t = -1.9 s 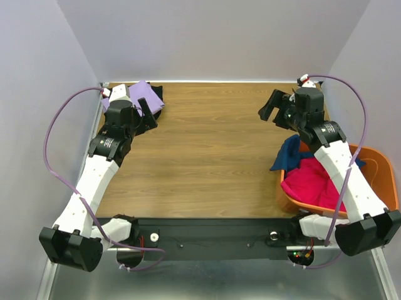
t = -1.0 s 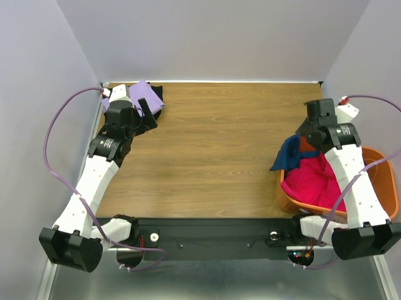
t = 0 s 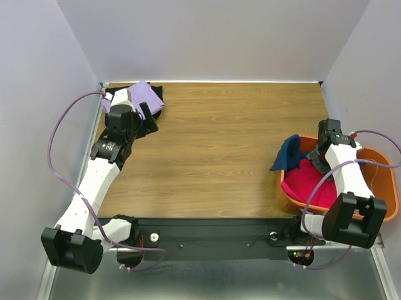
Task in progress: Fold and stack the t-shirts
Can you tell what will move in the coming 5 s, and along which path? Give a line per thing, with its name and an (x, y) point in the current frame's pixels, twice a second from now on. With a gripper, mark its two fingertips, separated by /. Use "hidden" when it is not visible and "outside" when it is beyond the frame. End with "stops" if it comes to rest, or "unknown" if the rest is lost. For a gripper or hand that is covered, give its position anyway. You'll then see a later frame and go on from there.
red t-shirt: (316, 184) (318, 180) (324, 134) (323, 93) (288, 78) (214, 108) (225, 139) (226, 139) (225, 138) (220, 132) (212, 119)
robot's left gripper: (133, 128)/(154, 121) (128, 129)/(149, 122) (129, 129)/(150, 122) (130, 129)/(151, 122) (132, 130)/(152, 122) (131, 130)/(151, 122) (130, 133)/(150, 125) (131, 135)/(152, 128) (130, 138)/(151, 130) stops
robot's right gripper: (316, 165)/(328, 179) (334, 150)/(334, 150) (367, 59)/(367, 59) outside outside (191, 40)/(192, 40) (210, 93)/(230, 94) (214, 149)/(234, 147) (220, 154)/(239, 152) (226, 145)/(227, 145) (203, 93)/(204, 93)

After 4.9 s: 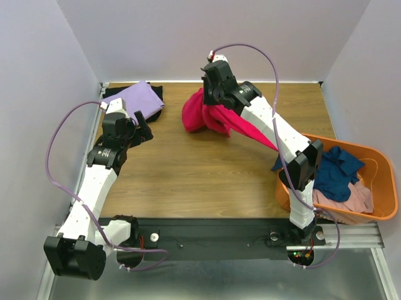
red t-shirt: (217, 118) (194, 126) (193, 134) (192, 136) (192, 136) (191, 135) (197, 141) (202, 146) stops
robot's left gripper: (129, 138)/(150, 130) (129, 138)/(150, 130) (148, 152)/(167, 148) (170, 159)/(189, 156) (179, 151)/(190, 149) (181, 146)/(181, 146) (156, 139)/(172, 140) (158, 152)/(177, 151) (161, 166)/(178, 163) (155, 169)/(170, 165) (162, 168)/(167, 166)
robot's right gripper: (205, 97)/(206, 97) (196, 99)/(212, 98) (214, 146)/(235, 144) (210, 155)/(229, 154) (205, 154)/(222, 153) (219, 149)/(219, 149) (243, 126)/(245, 126) (239, 135)/(254, 136) (240, 136)/(255, 138) (246, 139)/(261, 142) (251, 136)/(266, 139)

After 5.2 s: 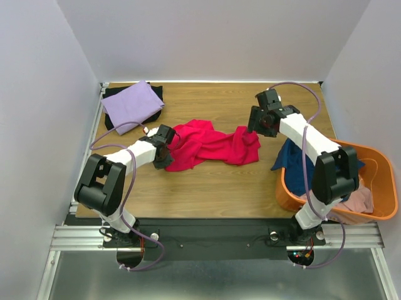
red t-shirt: (203, 146) (204, 145) (204, 144) (204, 129) (192, 143) (182, 150) (183, 151) (183, 151) (183, 150) (187, 139) (202, 121)
robot's left gripper: (165, 166)/(165, 166) (164, 159)/(165, 159) (158, 151)/(159, 151) (123, 130)/(123, 130) (103, 133)/(104, 133) (101, 135)/(102, 134) (104, 140)/(105, 140) (105, 141)/(105, 140) (105, 141)/(106, 140) (105, 131)/(105, 131) (102, 110)/(103, 109)
robot's right gripper: (250, 131)/(265, 134) (241, 129)/(256, 130) (243, 130)/(243, 130) (249, 102)/(249, 102) (238, 151)/(241, 151) (234, 157)/(246, 155) (222, 160)/(231, 159) (220, 164)/(226, 163) (225, 163)/(225, 163) (238, 119)/(238, 119) (266, 78)/(266, 78)

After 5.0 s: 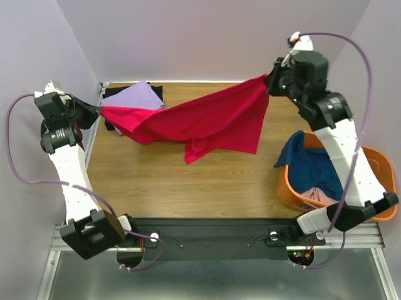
red t-shirt: (202, 121) (204, 124) (212, 143) (207, 145) (185, 105) (183, 101) (201, 141) (189, 176) (194, 177) stops
robot's left gripper: (102, 110)/(103, 109) (91, 104)/(92, 104) (67, 110)/(68, 109) (112, 87)/(112, 86) (107, 53)/(107, 53) (80, 59)/(81, 58) (57, 46)/(58, 46) (129, 99)/(129, 99) (133, 110)/(133, 109) (138, 125)/(138, 125) (139, 130)/(140, 130)
robot's right gripper: (266, 78)/(266, 78) (290, 78)/(290, 78) (365, 62)/(365, 62) (256, 82)/(256, 82) (264, 50)/(264, 50) (311, 47)/(311, 47) (341, 40)/(341, 40) (252, 109)/(252, 109) (242, 120)/(242, 120) (254, 117)/(254, 117) (263, 120)/(263, 120)

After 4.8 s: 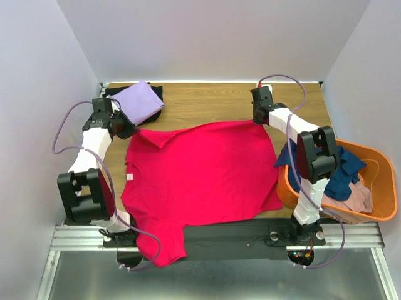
red t-shirt: (197, 178) (197, 179) (197, 182) (198, 185) (197, 186) (197, 187) (197, 187) (192, 174) (189, 168) stops
robot's left gripper: (139, 130)/(139, 130) (142, 145)/(143, 144) (140, 146)/(141, 146) (139, 151)/(139, 151) (133, 167)/(146, 150) (143, 148)/(156, 133) (150, 159)/(162, 145) (143, 149)/(154, 135) (137, 136)/(150, 124) (136, 129)/(150, 117) (141, 134)/(156, 123)
robot's right gripper: (262, 119)/(262, 119) (266, 121)/(266, 121) (272, 123)/(272, 123) (273, 131)/(273, 131) (271, 128)/(286, 127) (253, 134)/(264, 134) (242, 143)/(252, 142) (233, 133)/(243, 132) (228, 120)/(240, 119) (252, 126)/(264, 127) (252, 131)/(263, 133)

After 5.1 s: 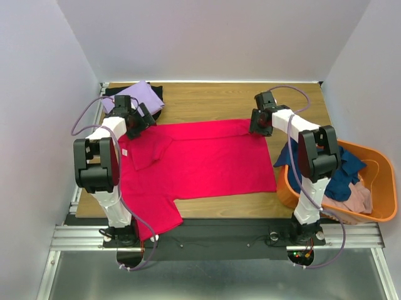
robot's left gripper: (141, 135)/(156, 124) (141, 138)/(156, 128) (138, 137)/(153, 128) (129, 137)/(144, 127) (128, 137)/(143, 127) (141, 121)/(161, 118) (160, 144)/(172, 146) (161, 151)/(172, 152) (160, 153)/(169, 154) (160, 154)/(163, 155) (161, 154)/(161, 154)
robot's right gripper: (253, 132)/(263, 134) (254, 131)/(263, 132) (257, 132)/(259, 133) (262, 129)/(263, 129) (266, 131)/(267, 131) (259, 126)/(270, 128) (254, 127)/(263, 129) (254, 130)/(263, 131) (255, 131)/(264, 133) stops

